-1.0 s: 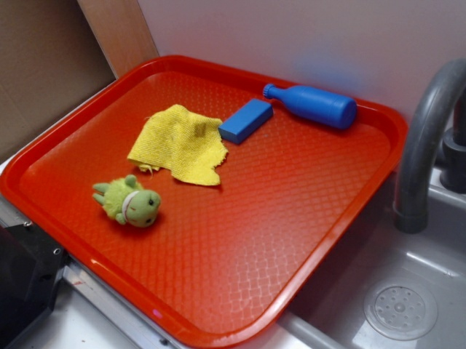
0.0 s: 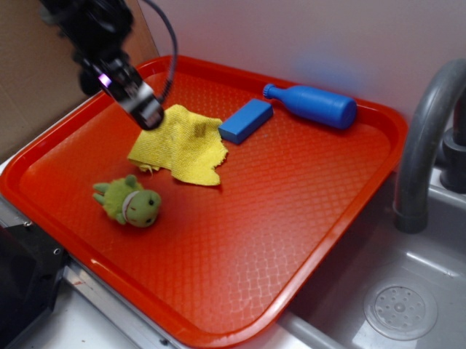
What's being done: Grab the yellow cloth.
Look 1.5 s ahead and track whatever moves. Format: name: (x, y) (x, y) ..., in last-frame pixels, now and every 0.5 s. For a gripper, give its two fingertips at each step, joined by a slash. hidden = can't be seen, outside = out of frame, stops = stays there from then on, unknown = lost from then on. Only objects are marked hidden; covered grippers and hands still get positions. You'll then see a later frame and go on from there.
yellow cloth: (179, 145) (183, 142) (169, 135) (111, 103)
robot's right gripper: (121, 84)/(151, 108) (173, 125)/(195, 146) (162, 119)/(175, 128) (93, 71)/(103, 74)

